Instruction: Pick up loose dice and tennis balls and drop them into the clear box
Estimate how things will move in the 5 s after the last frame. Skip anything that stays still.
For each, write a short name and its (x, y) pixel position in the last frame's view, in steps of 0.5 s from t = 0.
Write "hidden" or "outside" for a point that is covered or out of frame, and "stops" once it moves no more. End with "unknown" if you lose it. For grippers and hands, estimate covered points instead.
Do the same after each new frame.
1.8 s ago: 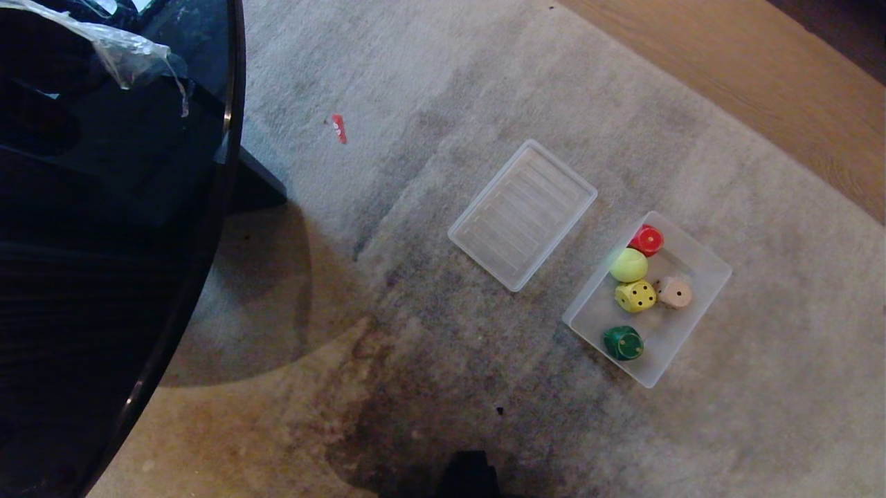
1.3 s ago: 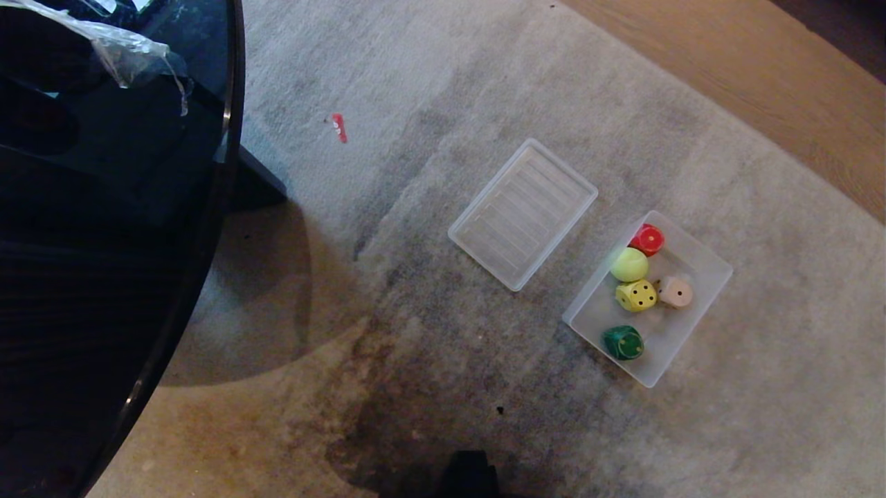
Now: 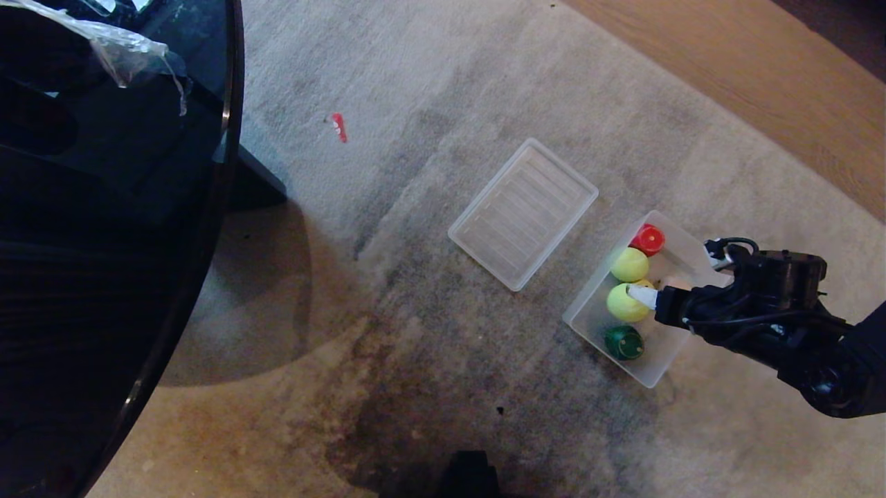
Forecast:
yellow-green tennis ball: (627, 303) (609, 306) (610, 299) (609, 300) (609, 300) (609, 300) (609, 300) (609, 300) (604, 269) (601, 237) (633, 246)
yellow die: (635, 295) (638, 295) (642, 295) (642, 295) (642, 295) (642, 295) (642, 295) (642, 295) (638, 264) (633, 232) (665, 243)
clear plastic lid: (523, 214) (523, 214) (523, 214) (523, 214) (523, 214) (523, 214) (523, 214) (523, 214) (520, 186) (517, 158) (554, 160)
robot's right gripper: (658, 304) (673, 303) (763, 336) outside outside outside outside stops

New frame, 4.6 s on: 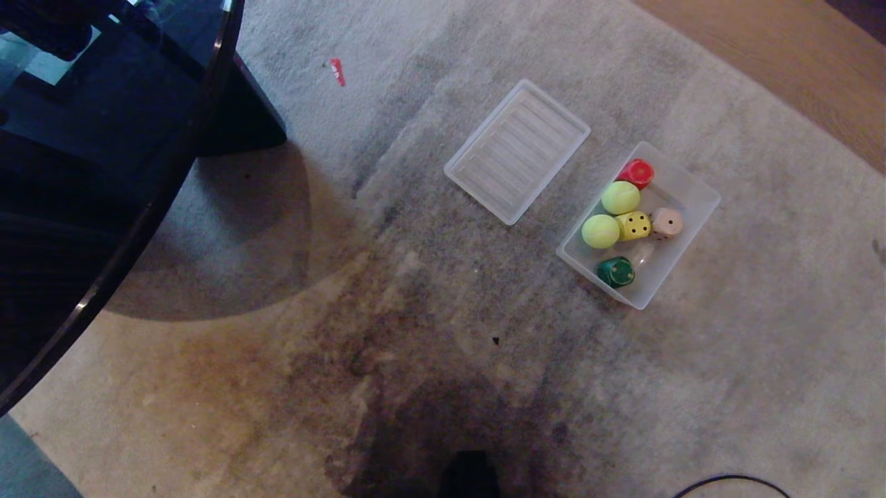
yellow-green tennis ball: (601, 231) (641, 249) (680, 268) (696, 275) (698, 285) (700, 297) (705, 311) (718, 302) (733, 294) stops
yellow die: (633, 225) (674, 247) (715, 269) (731, 278) (732, 288) (734, 299) (740, 314) (754, 305) (769, 297) stops
clear plastic lid: (516, 152) (563, 162) (610, 172) (629, 176) (630, 185) (631, 196) (635, 206) (648, 190) (664, 173) stops

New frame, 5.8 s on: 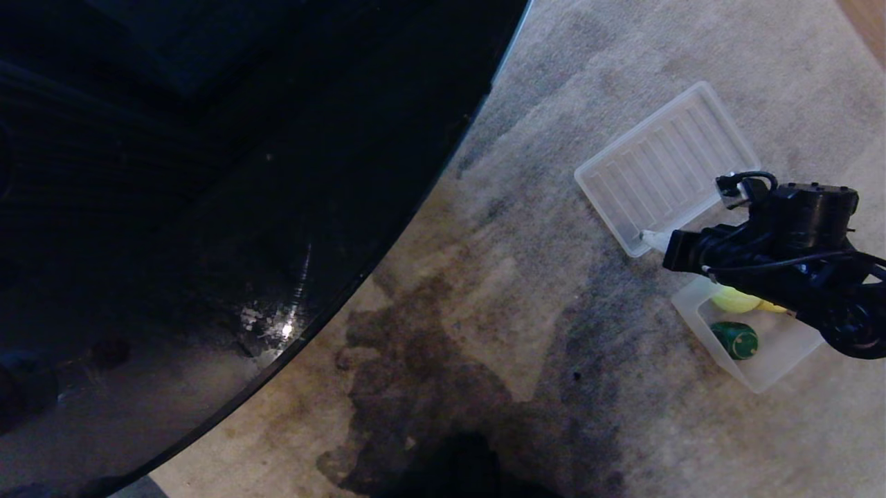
clear plastic lid: (667, 170) (667, 170) (668, 170) (668, 170) (671, 171) (687, 164) (703, 157) (724, 180) (764, 223) (784, 255) (803, 287)
robot's right gripper: (664, 246) (629, 263) (628, 270) (628, 263) (635, 264) (657, 247) (686, 236) (728, 251) (796, 307) (821, 378) (821, 386)

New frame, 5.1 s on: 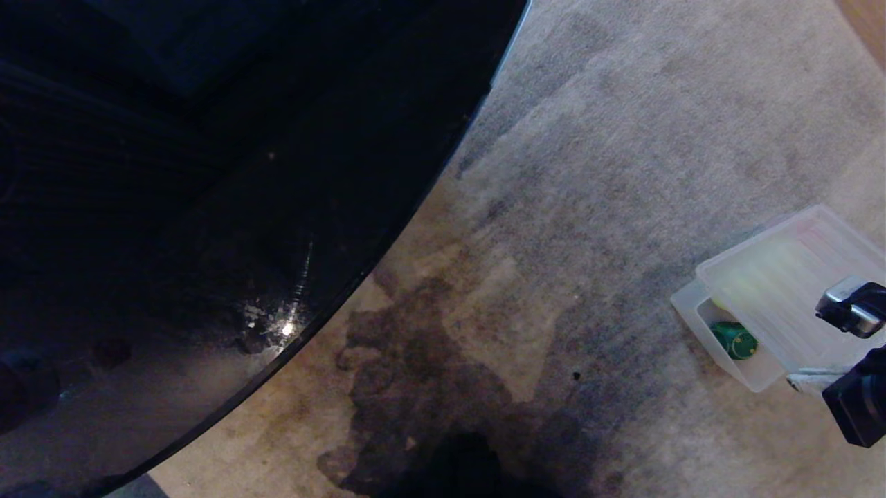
yellow-green tennis ball: (737, 293) (737, 293) (737, 293) (735, 285) (734, 258) (734, 235) stops
yellow die: (773, 296) (773, 296) (773, 296) (771, 288) (773, 262) (774, 239) stops
clear plastic lid: (808, 296) (803, 304) (803, 304) (803, 299) (800, 295) (802, 288) (822, 267) (832, 240) (810, 235) (790, 232) (791, 238)
robot's right gripper: (821, 388) (815, 390) (814, 390) (814, 389) (814, 387) (810, 377) (846, 346) (841, 315) (805, 294) (762, 324) (772, 335)

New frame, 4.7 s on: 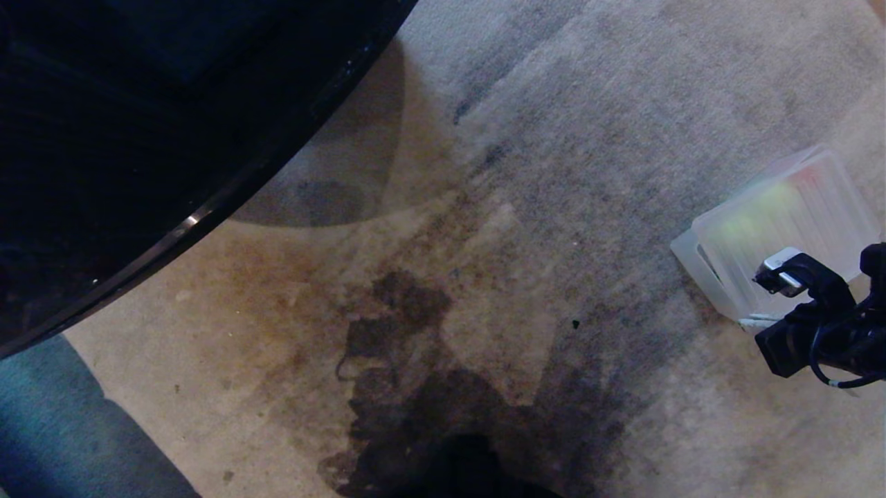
robot's right gripper: (762, 332) (773, 336) (765, 329) (764, 328) (765, 326) (768, 309) (751, 257) (729, 210) (708, 217) (711, 239) (717, 250)

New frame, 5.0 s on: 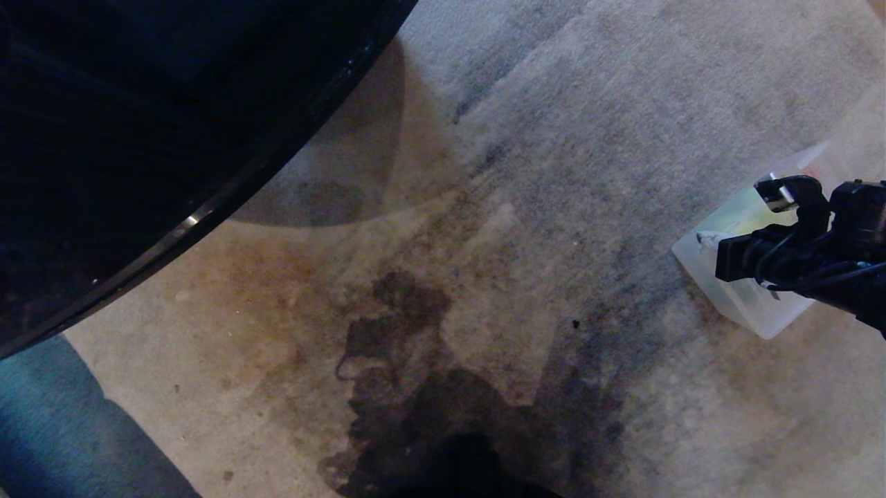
yellow-green tennis ball: (738, 237) (738, 237) hidden (738, 237) (738, 237) (738, 237) (738, 237) (738, 237) (738, 237) (721, 247) (699, 264)
yellow die: hidden hidden hidden (777, 241) (777, 241) (777, 241) (777, 241) (777, 241) (777, 241) (757, 250) (733, 266)
clear plastic lid: (792, 239) (792, 239) (792, 239) (792, 239) (792, 239) (792, 239) (792, 239) (792, 239) (792, 239) (771, 250) (745, 266)
robot's right gripper: (717, 250) (721, 243) (713, 229) (747, 239) (849, 410) outside outside outside stops

